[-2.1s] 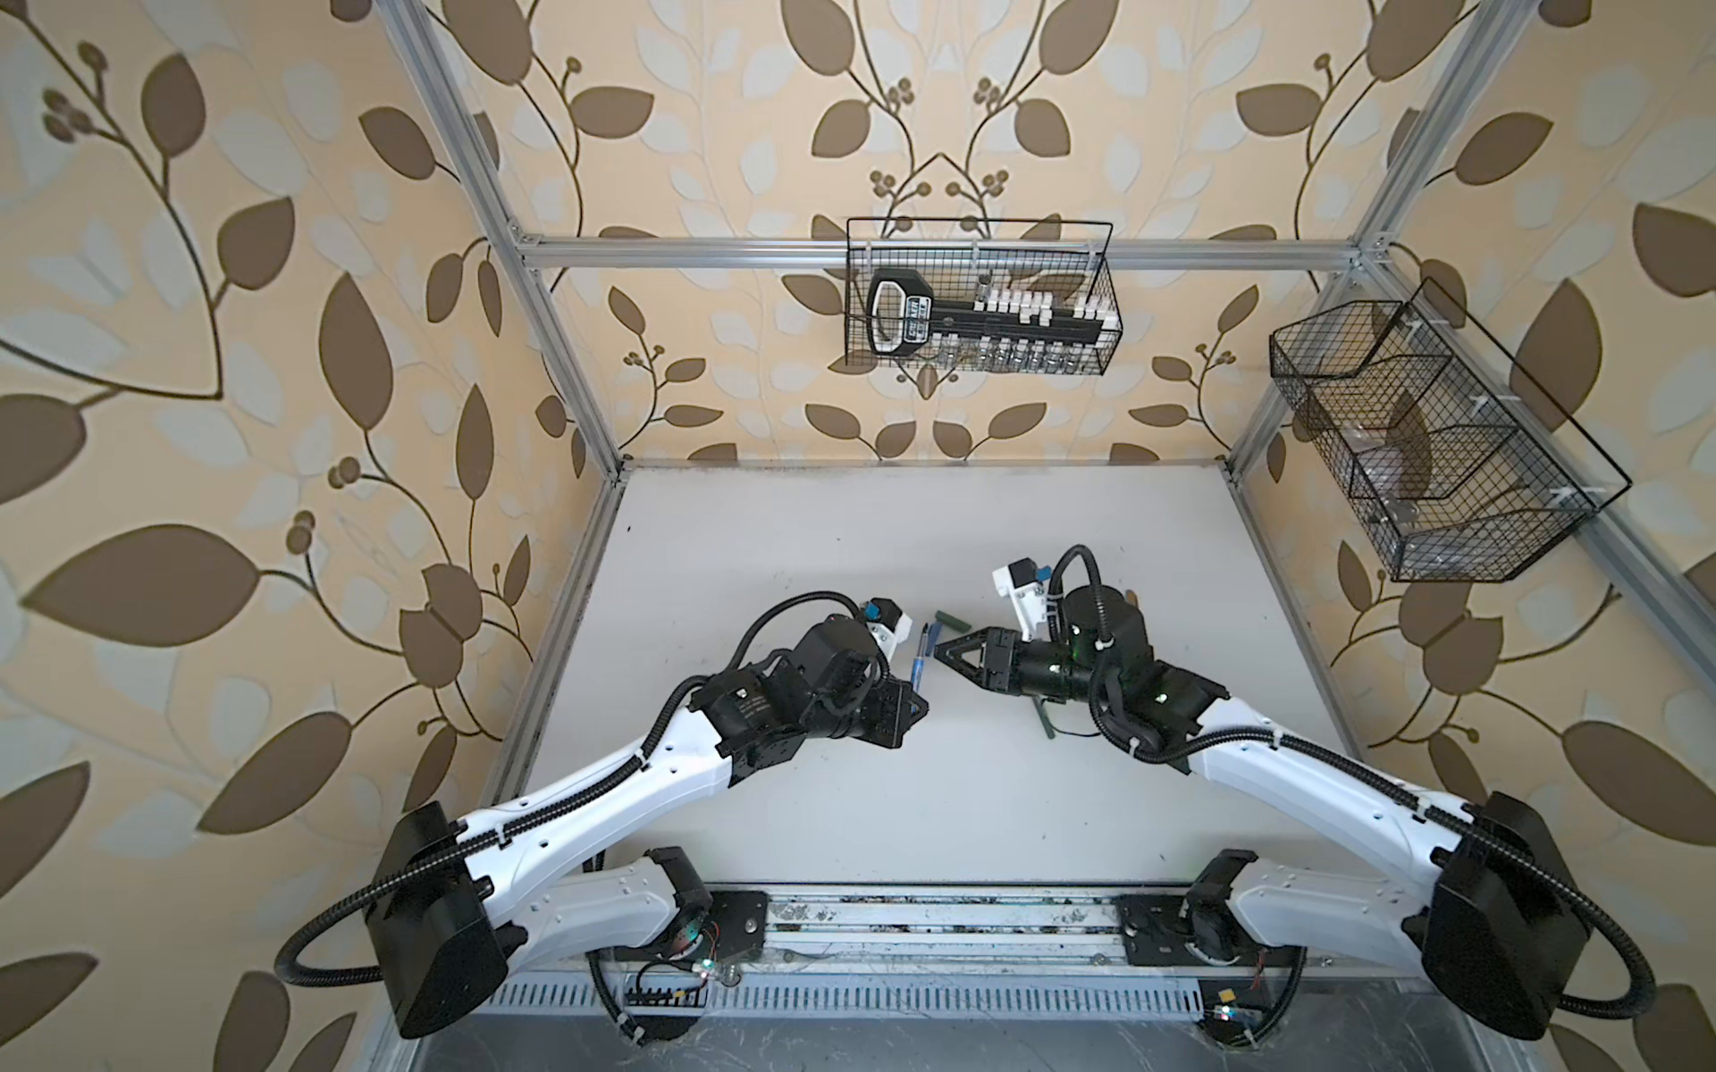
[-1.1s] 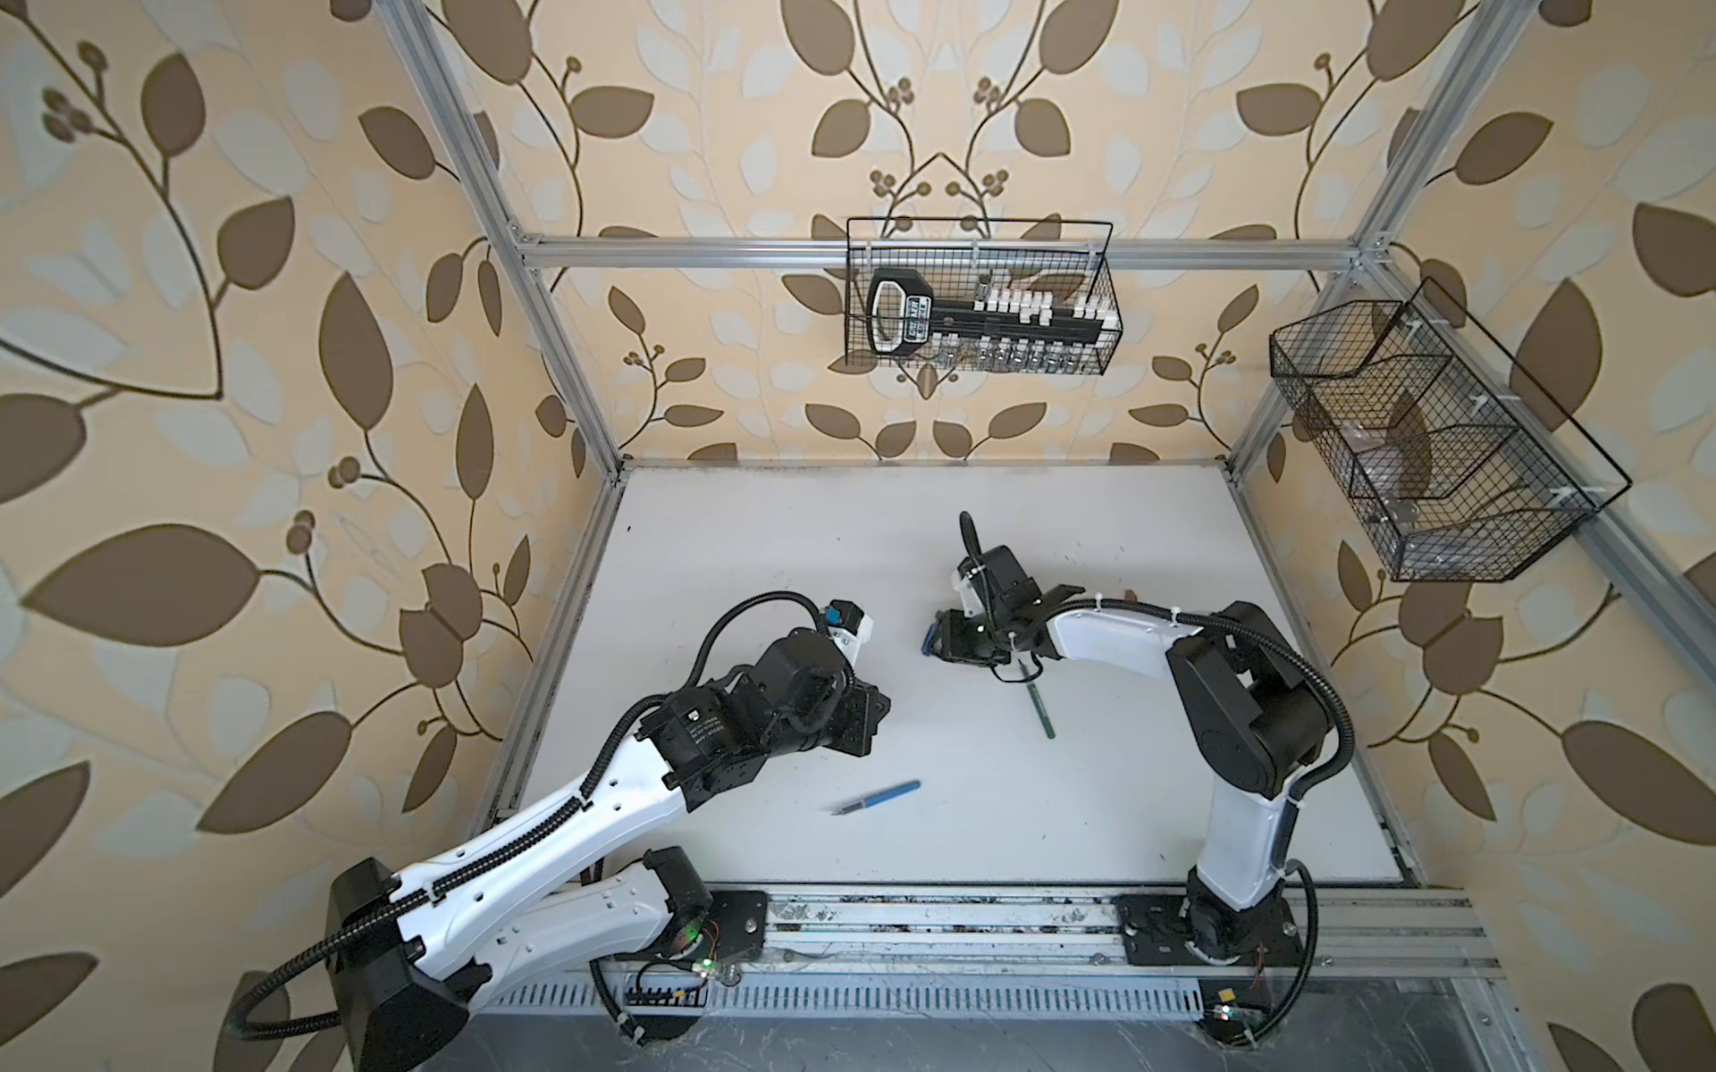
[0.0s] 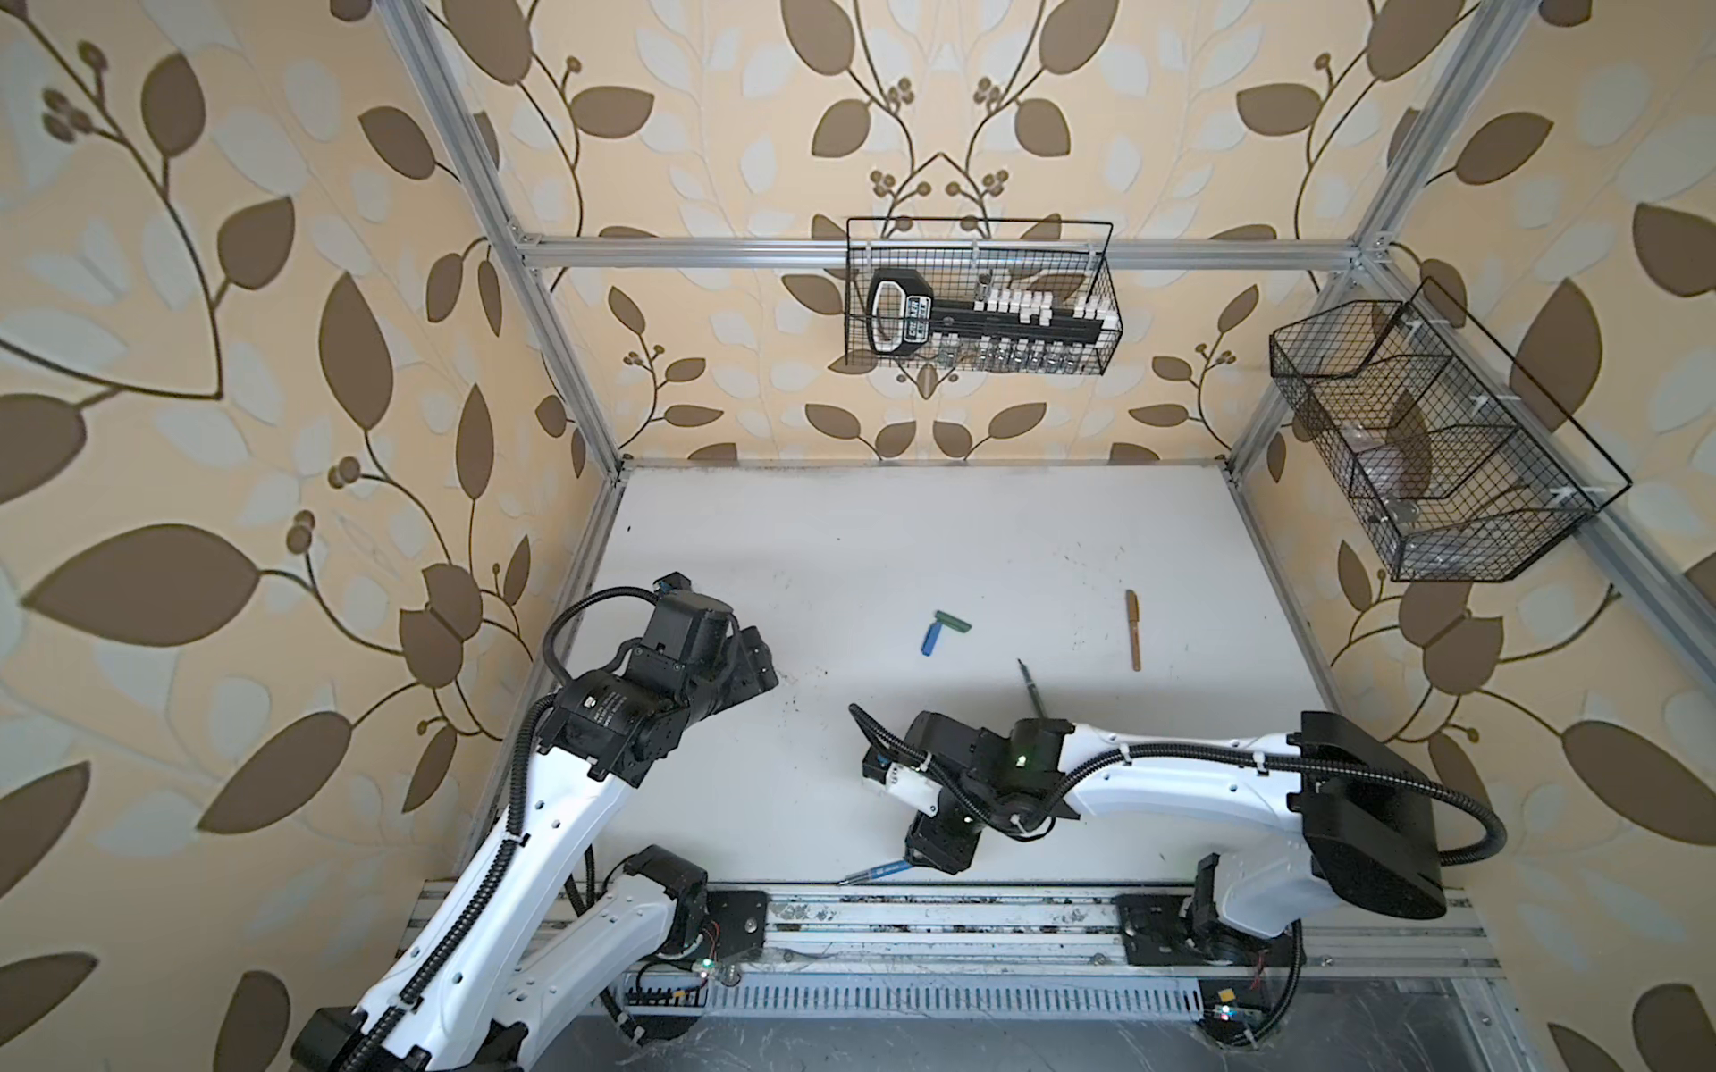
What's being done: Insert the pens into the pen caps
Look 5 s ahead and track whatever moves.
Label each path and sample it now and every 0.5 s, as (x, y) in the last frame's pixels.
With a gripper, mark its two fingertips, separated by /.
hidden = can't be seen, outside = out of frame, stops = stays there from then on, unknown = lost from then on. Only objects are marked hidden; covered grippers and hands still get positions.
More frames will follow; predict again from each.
blue pen: (882, 871) (880, 868) (884, 840) (894, 800) (904, 788) (914, 777) (926, 773) (934, 769) stops
robot's left gripper: (709, 678)/(767, 654) (688, 686)/(756, 657) (678, 692)/(749, 661) (693, 698)/(761, 668) (769, 741)/(828, 718) (851, 777)/(911, 763) (898, 767)/(938, 761) (916, 753)/(940, 757) (945, 749)/(961, 755) (930, 755)/(963, 766) (934, 777)/(954, 784)
robot's right gripper: (910, 859)/(925, 822) (889, 879)/(897, 842) (891, 861)/(898, 838) (901, 801)/(907, 796) (896, 747)/(921, 742) (999, 706)/(1027, 707) (1030, 738)/(1057, 739) stops

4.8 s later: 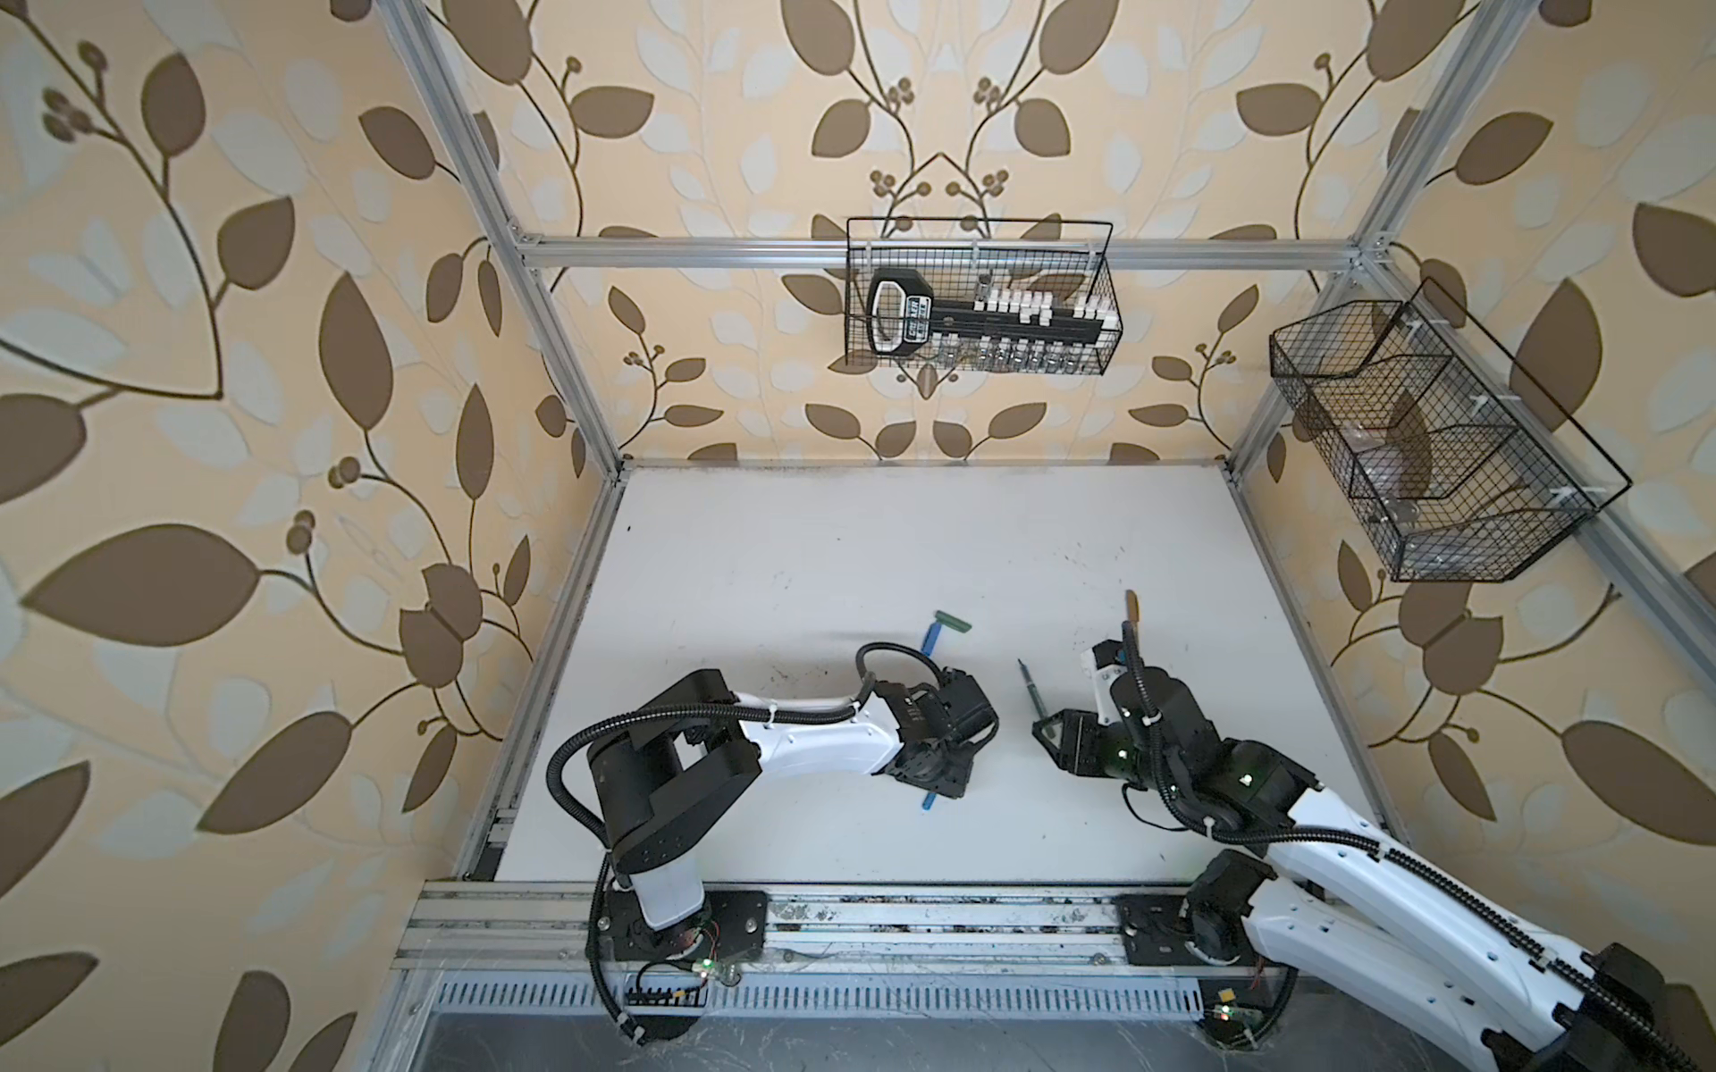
blue pen: (941, 769) (941, 769) (945, 762) (951, 751) (952, 744) (952, 744) (952, 748) hidden (955, 700) stops
robot's left gripper: (931, 769)/(957, 777) (936, 777)/(946, 781) (941, 769)/(948, 772) (949, 756)/(956, 760) (948, 749)/(956, 753) (949, 745)/(958, 749) (948, 736)/(960, 740) (896, 712)/(949, 731) (918, 692)/(969, 713) (936, 711)/(980, 734) (945, 712)/(976, 728)
robot's right gripper: (1035, 729)/(1062, 732) (1032, 728)/(1058, 731) (1001, 722)/(1027, 727) (971, 716)/(994, 721) (953, 709)/(974, 716) (945, 704)/(960, 710) (947, 704)/(949, 705) (962, 688)/(965, 690) (967, 650)/(969, 651) stops

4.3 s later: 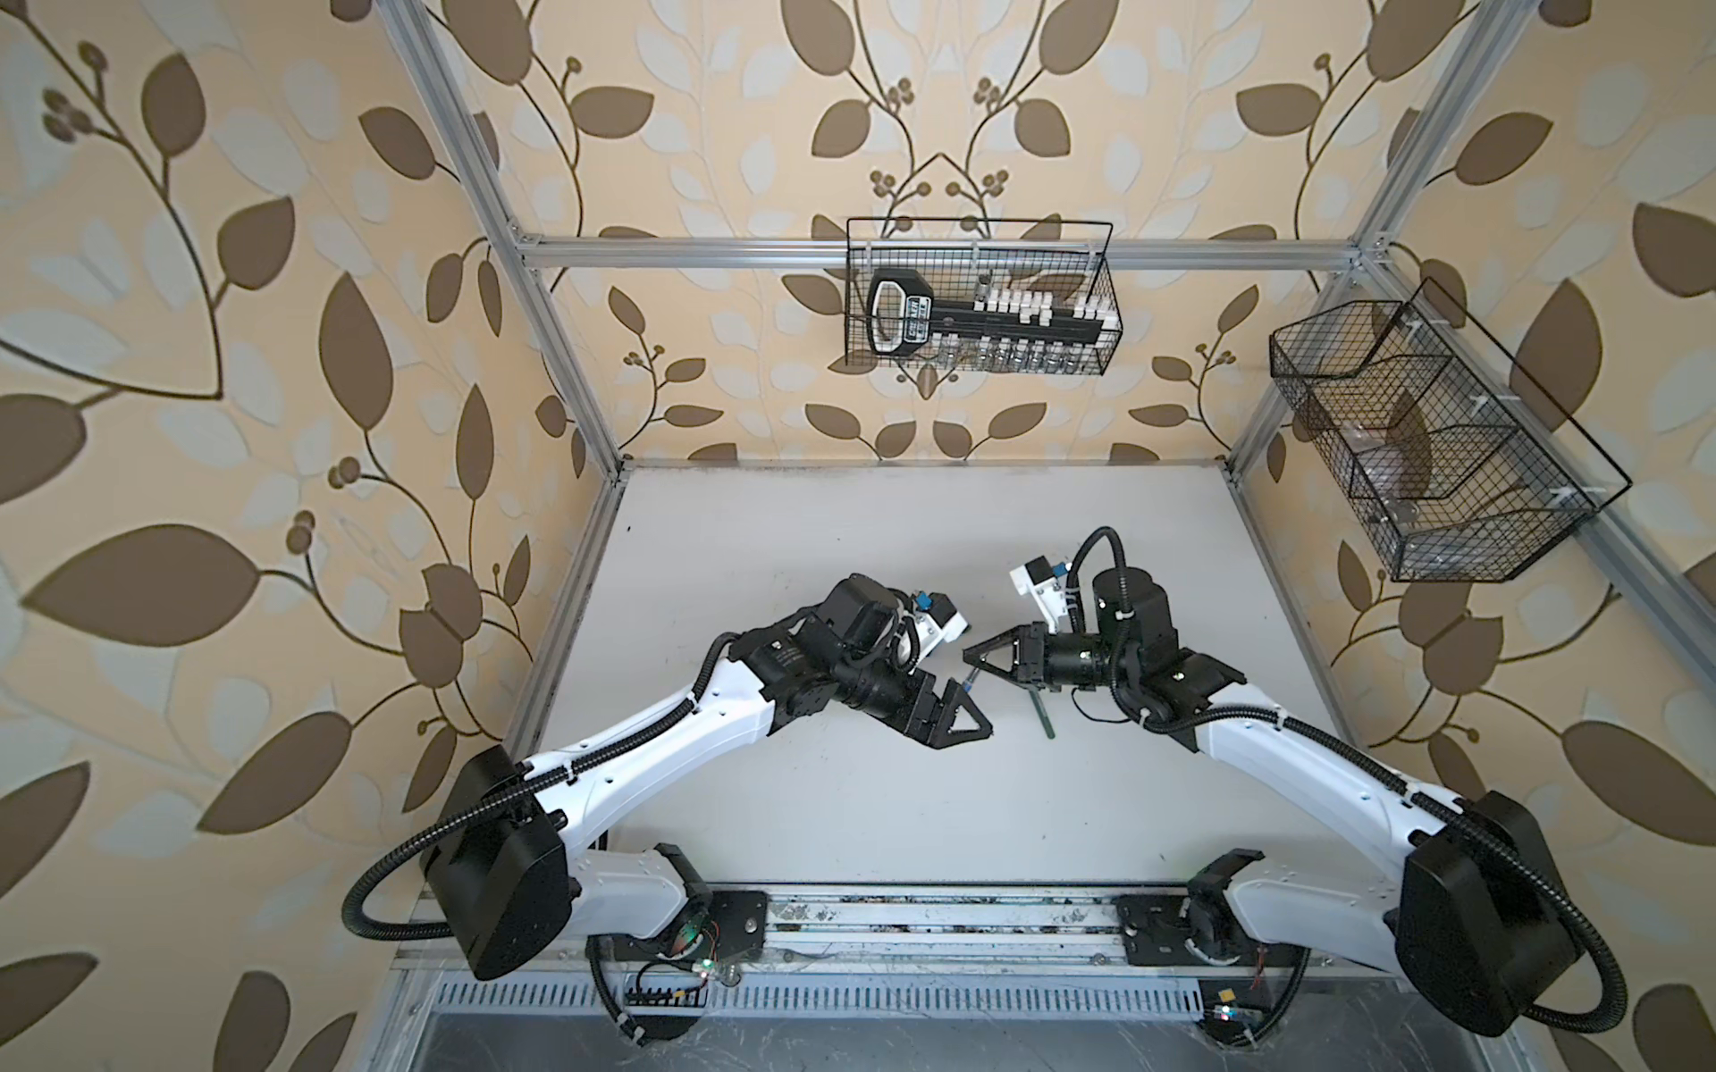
blue pen: (957, 697) (957, 696) (957, 695) (955, 692) (921, 666) (885, 649) (882, 654) (882, 657) (883, 657) (886, 657) (900, 661)
robot's left gripper: (946, 710)/(988, 730) (938, 705)/(977, 727) (955, 713)/(971, 721) (959, 709)/(964, 712) (913, 690)/(919, 693) (887, 681)/(893, 683) (883, 688)/(890, 691) (881, 691)/(888, 694) (881, 691)/(888, 694) (881, 691)/(889, 694) (898, 694)/(904, 697)
robot's right gripper: (966, 656)/(968, 657) (966, 651)/(967, 652) (964, 641)/(965, 642) (967, 641)/(974, 645) (988, 631)/(1008, 635) (934, 666)/(955, 668) (929, 639)/(947, 644) (923, 632)/(936, 635) (926, 638)/(932, 639) (927, 635)/(931, 635) (947, 622)/(950, 623)

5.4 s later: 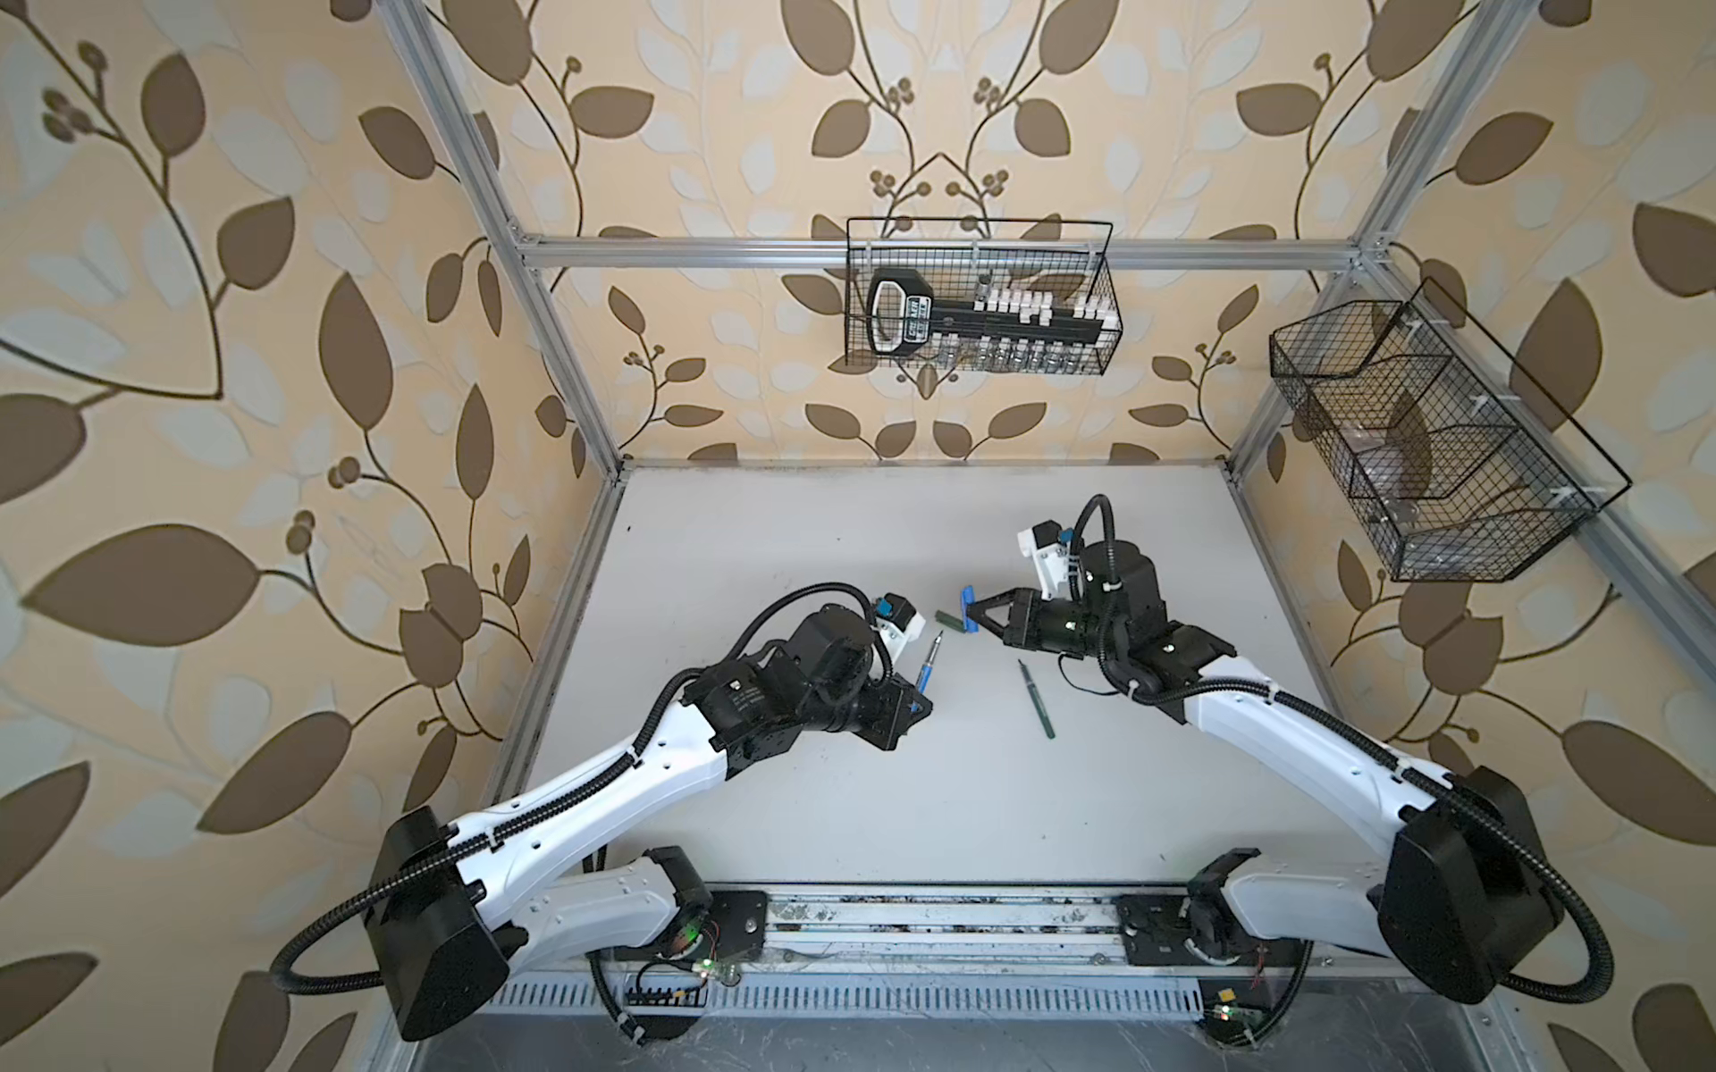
blue pen: (925, 673) (945, 677) (957, 674) (962, 669) (955, 667) (906, 667) (906, 674) (896, 673) stops
blue pen cap: (968, 608) (986, 600) (988, 594) (987, 594) (995, 603) (1000, 705) hidden hidden hidden hidden (995, 737)
robot's left gripper: (923, 705)/(929, 708) (946, 714)/(952, 718) (959, 705)/(965, 709) (960, 701)/(966, 705) (955, 698)/(962, 702) (909, 699)/(917, 703) (908, 707)/(915, 710) (897, 702)/(905, 706) stops
robot's right gripper: (970, 610)/(972, 611) (988, 598)/(990, 599) (993, 595)/(995, 596) (989, 595)/(991, 596) (997, 604)/(1000, 605) (999, 708)/(1007, 709) (984, 735)/(1006, 734) (975, 731)/(1005, 720) (983, 745)/(1009, 728) (982, 752)/(1007, 739) (979, 737)/(995, 729)

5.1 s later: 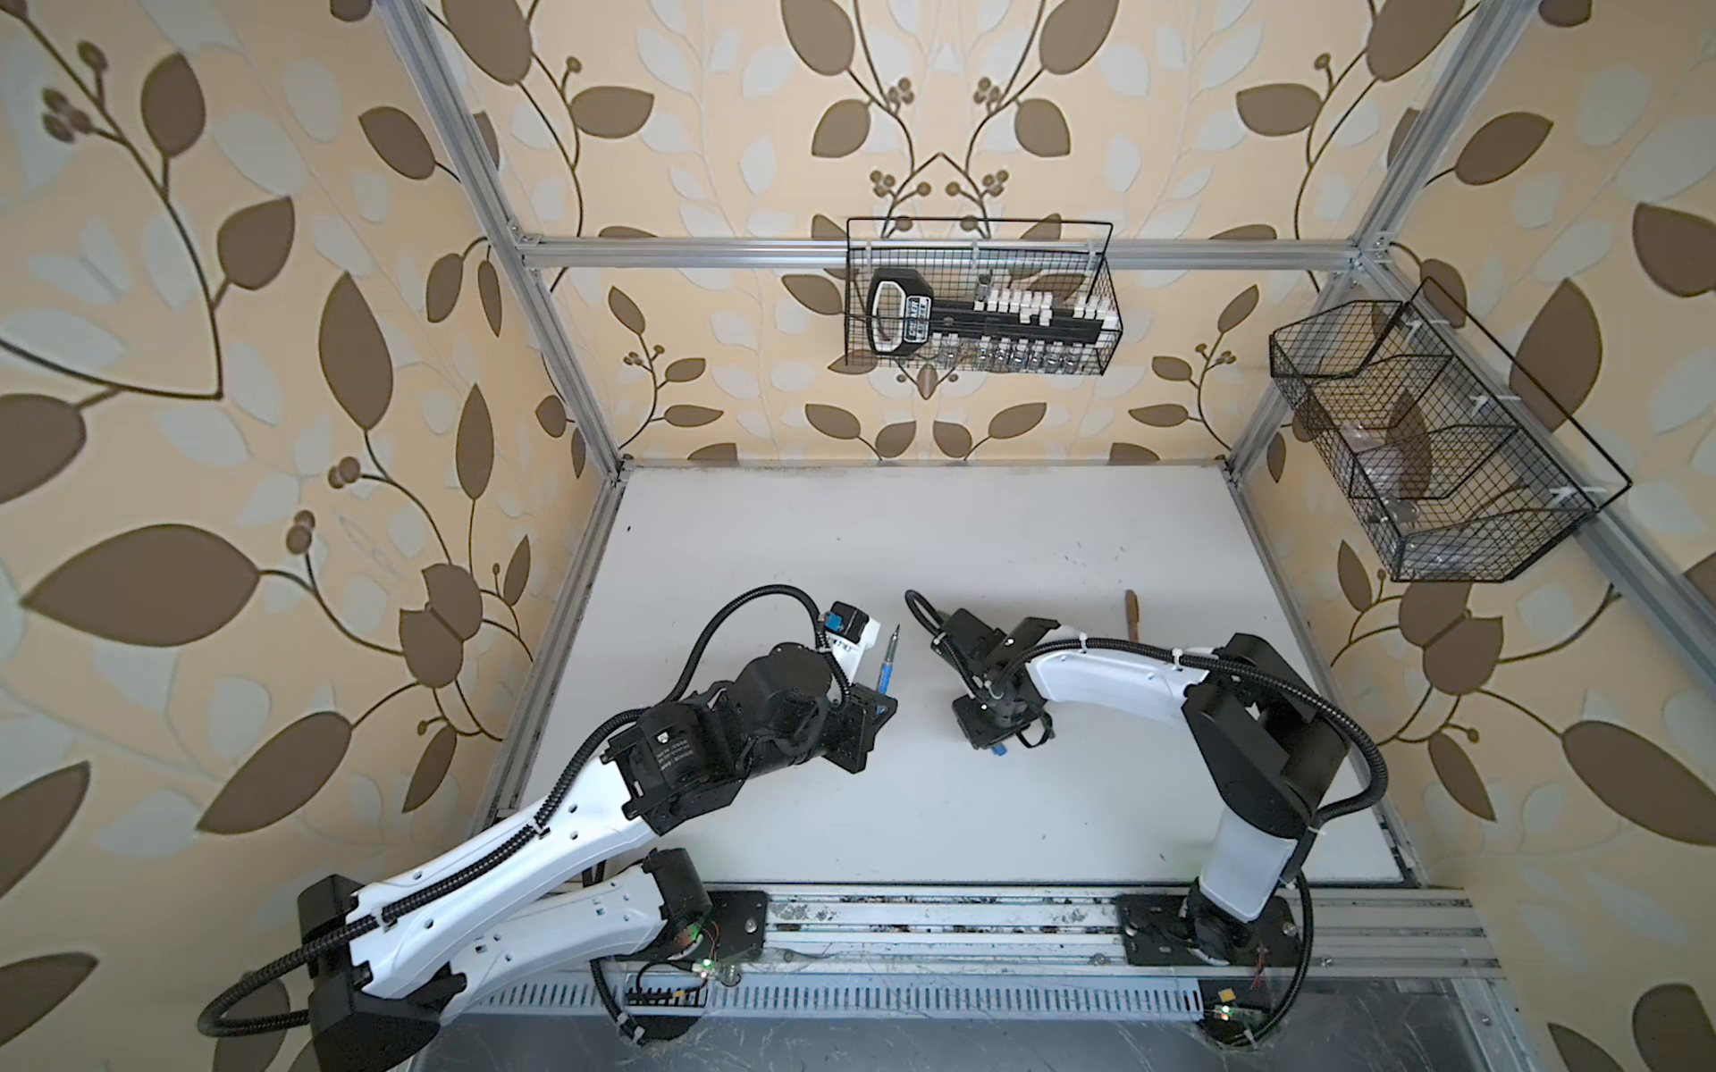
blue pen: (885, 673) (901, 677) (932, 687) (959, 690) (967, 694) (973, 696) (970, 689) stops
blue pen cap: (995, 737) (999, 725) (1004, 665) (1010, 630) (1004, 615) (999, 602) (993, 599) (987, 603) (991, 595) (989, 600) (988, 609)
robot's left gripper: (886, 702)/(894, 706) (899, 709)/(907, 713) (930, 718)/(937, 721) (954, 719)/(961, 723) (967, 724)/(973, 728) (971, 729)/(978, 733) (968, 719)/(974, 723) (969, 705)/(975, 709) stops
robot's right gripper: (982, 735)/(995, 728) (992, 724)/(999, 721) (1002, 656)/(1008, 656) (1010, 625)/(1014, 626) (1005, 606)/(1008, 608) (999, 592)/(1002, 594) (994, 591)/(997, 593) (988, 593)/(991, 595) (994, 581)/(997, 582) (990, 589)/(993, 591) (991, 599)/(993, 600)

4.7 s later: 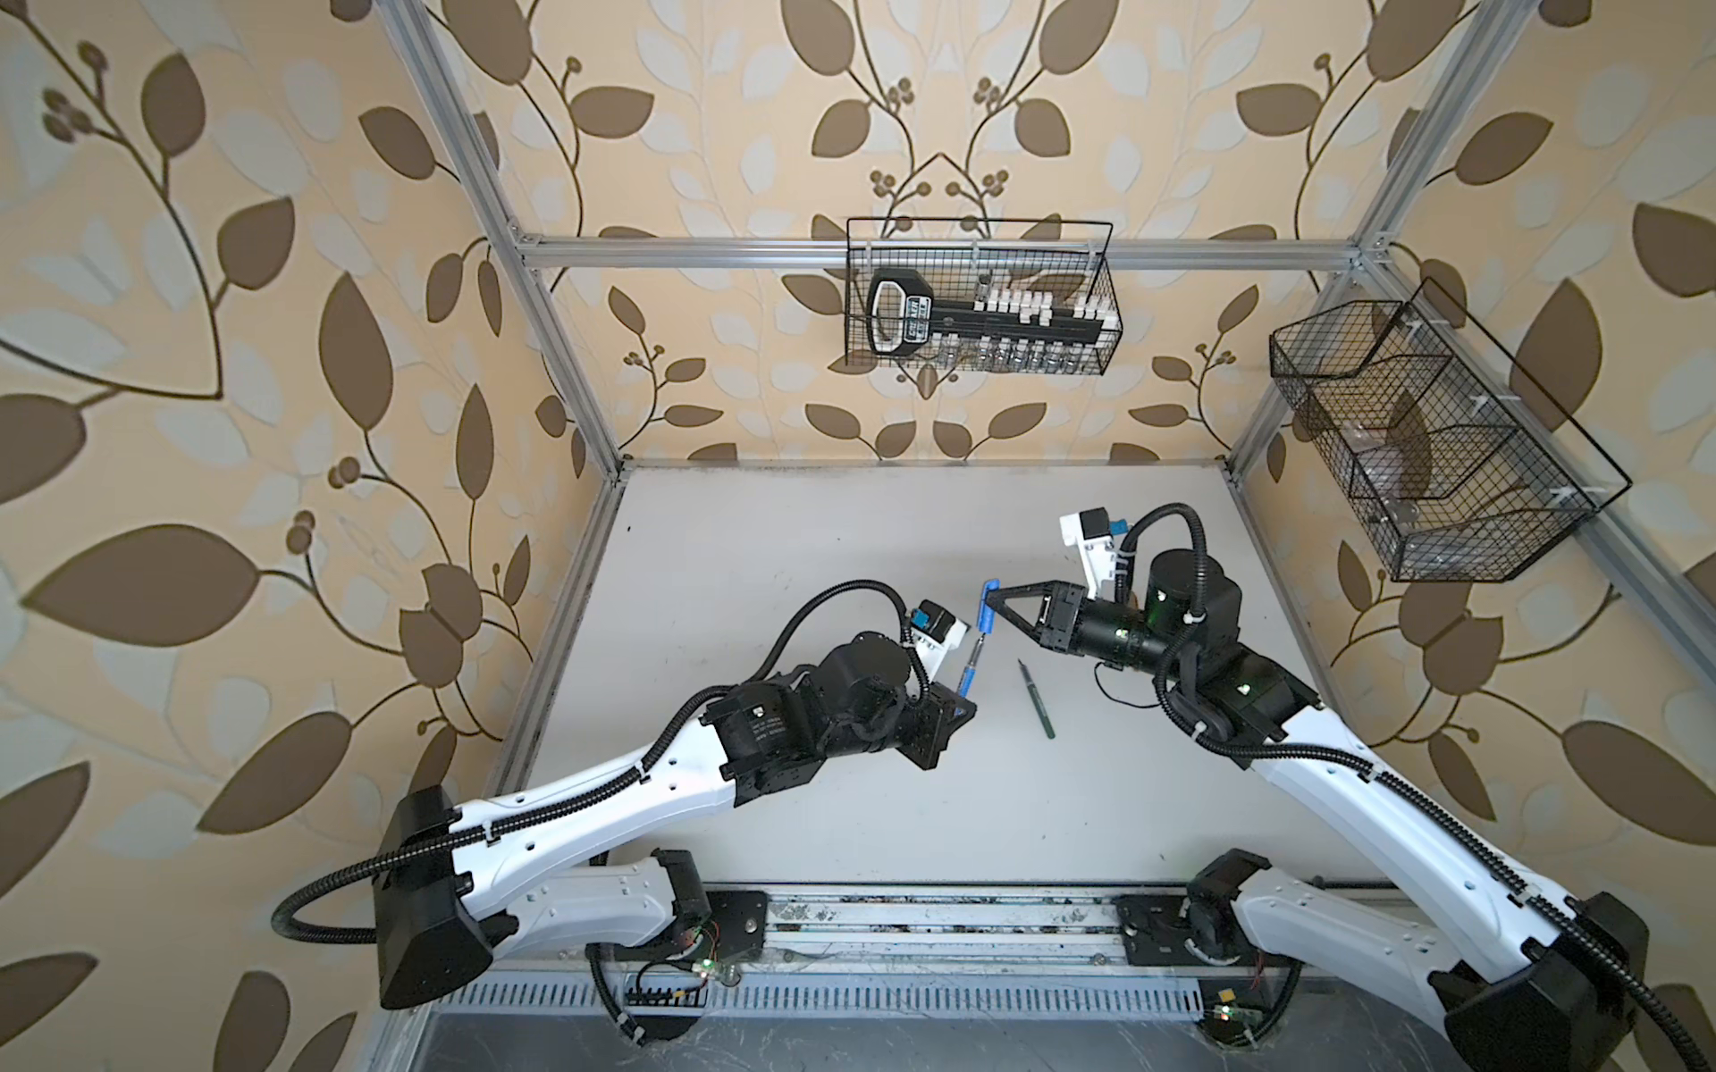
blue pen: (968, 678) (968, 678) (968, 678) (965, 678) (963, 678) (963, 678) (961, 678) (964, 661) (968, 642) stops
robot's left gripper: (967, 706)/(973, 710) (966, 703)/(972, 708) (967, 704)/(973, 708) (965, 701)/(971, 705) (963, 703)/(969, 707) (960, 701)/(968, 706) (959, 698)/(967, 703) (960, 683)/(968, 689) (967, 666)/(974, 671) stops

